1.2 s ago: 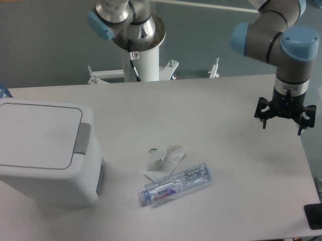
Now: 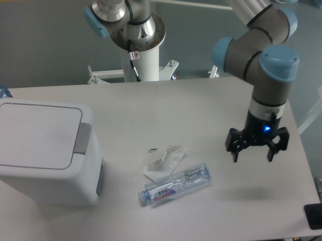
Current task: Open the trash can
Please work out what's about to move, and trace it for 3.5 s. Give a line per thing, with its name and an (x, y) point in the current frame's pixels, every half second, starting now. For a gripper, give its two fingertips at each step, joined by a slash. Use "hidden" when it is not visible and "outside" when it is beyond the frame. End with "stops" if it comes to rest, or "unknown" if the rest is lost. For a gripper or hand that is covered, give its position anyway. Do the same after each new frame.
white trash can lid: (38, 136) (38, 136) (38, 136) (26, 124) (3, 103) (3, 118) stops
gripper: (272, 157)/(240, 159) (239, 170)/(205, 173) (192, 163)/(155, 165) (132, 140)/(94, 137) (127, 142)/(90, 139) (137, 139)/(98, 137) (220, 142)/(184, 144) (283, 137)/(249, 132)

